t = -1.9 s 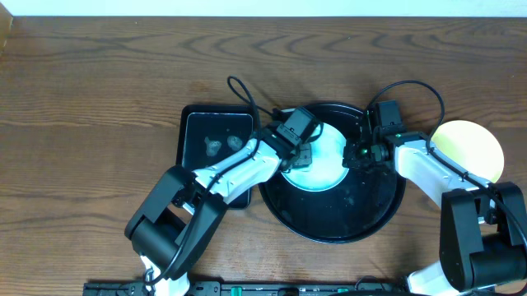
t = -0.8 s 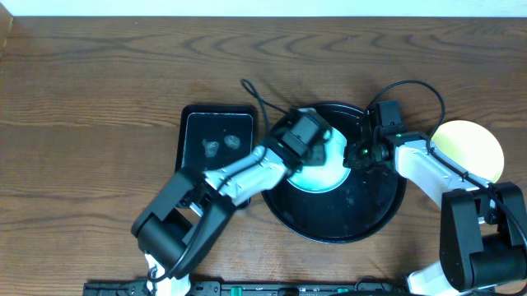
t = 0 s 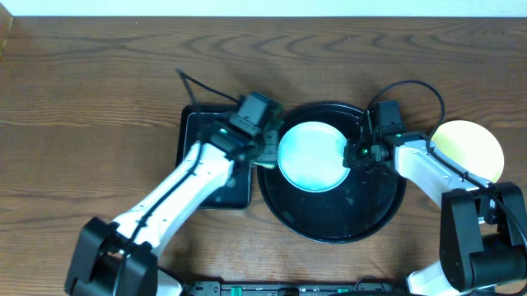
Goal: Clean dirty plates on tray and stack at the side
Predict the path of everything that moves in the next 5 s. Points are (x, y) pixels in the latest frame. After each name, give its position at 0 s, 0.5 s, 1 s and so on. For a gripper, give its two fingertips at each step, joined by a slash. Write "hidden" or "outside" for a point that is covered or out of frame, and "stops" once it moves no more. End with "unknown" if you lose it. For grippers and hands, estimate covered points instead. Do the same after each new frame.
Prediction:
green and yellow sponge: (265, 148) (217, 148) (216, 154) (215, 160) (214, 162) (214, 163) (214, 163) (213, 161) (214, 161) stops
robot's left gripper: (259, 144)/(260, 144) (211, 146)/(212, 145) (205, 158)/(220, 156) (202, 165)/(218, 163) (196, 168)/(217, 164) (205, 176)/(214, 174) (210, 174)/(213, 174) (206, 168)/(222, 167) (205, 148)/(221, 146) (208, 156)/(217, 155) (211, 153)/(213, 153)

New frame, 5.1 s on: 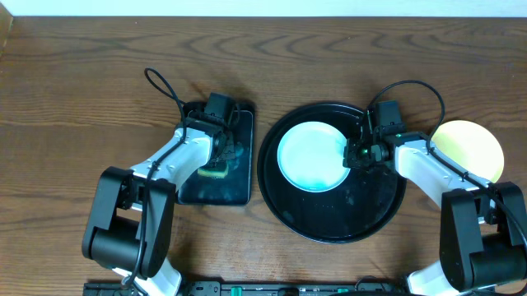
robot's left gripper: (211, 153)/(213, 153) (203, 147)/(218, 144) (209, 156)/(219, 154) (214, 156)/(220, 155) (216, 154)/(217, 154) (214, 153)/(216, 152) (209, 143)/(222, 141) (215, 148)/(216, 147) (213, 149)/(217, 148) (203, 141)/(222, 137) (209, 142)/(218, 141)

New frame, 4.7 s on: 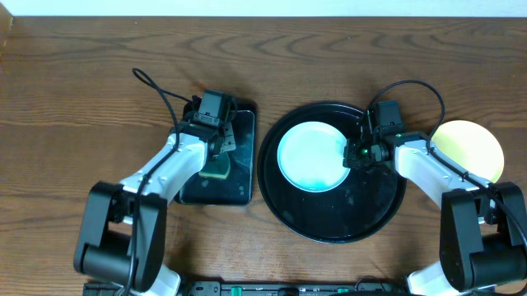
light blue plate: (314, 157) (314, 157) (314, 157) (314, 157) (314, 157) (314, 157) (311, 159) (309, 158) (322, 147) (353, 140) (353, 138)
robot's left gripper: (205, 141)/(223, 137) (212, 142)/(214, 142) (202, 147)/(220, 144) (202, 157)/(221, 153) (214, 160)/(216, 159) (204, 162)/(221, 158) (201, 167)/(222, 163) stops
robot's right gripper: (349, 159)/(349, 159) (349, 159)/(349, 159) (349, 159)/(349, 159) (349, 159)/(349, 159) (349, 159)/(349, 159) (349, 159)/(349, 159) (349, 159)/(349, 159) (338, 162)/(338, 162) (357, 151)/(357, 151) (397, 141)/(397, 141) (395, 135)/(395, 135)

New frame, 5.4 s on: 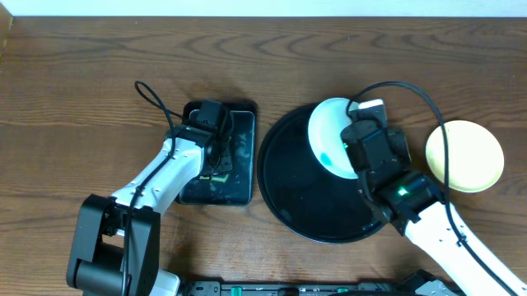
light blue plate: (343, 138) (361, 127) (358, 126) (356, 128) (373, 128) (425, 134) (458, 149) (461, 154) (463, 156) stops
robot's right gripper: (380, 130)/(380, 130) (393, 124)/(393, 124) (386, 125)/(386, 125) (380, 125)/(380, 125) (409, 130)/(409, 130) (462, 152)/(462, 152) (486, 180)/(486, 180) (475, 172)/(483, 188) (440, 149)/(452, 164) (423, 148)/(423, 148) (420, 159)/(420, 159)

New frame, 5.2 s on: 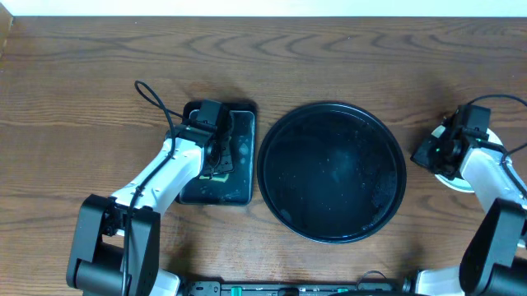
robot's left gripper: (201, 168)/(223, 164) (195, 168)/(220, 164) (165, 183)/(197, 173) (162, 195)/(194, 185) (156, 196)/(193, 184) stops
robot's right gripper: (420, 155)/(421, 156) (395, 138)/(403, 140) (372, 159)/(412, 162) (385, 176)/(429, 180) (387, 189)/(432, 193) (387, 188)/(432, 194) (393, 188)/(439, 194) (410, 174)/(457, 181) (405, 160)/(451, 165) (399, 165)/(445, 171) (398, 165)/(445, 170)

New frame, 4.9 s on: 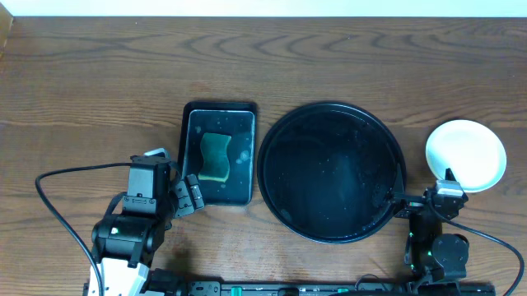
robot's left gripper: (156, 197)/(193, 185) (156, 197)/(193, 185) (156, 197)/(193, 185) (147, 202)/(186, 189) (145, 181)/(181, 172) (150, 166)/(190, 166) (154, 169)/(194, 169) stops

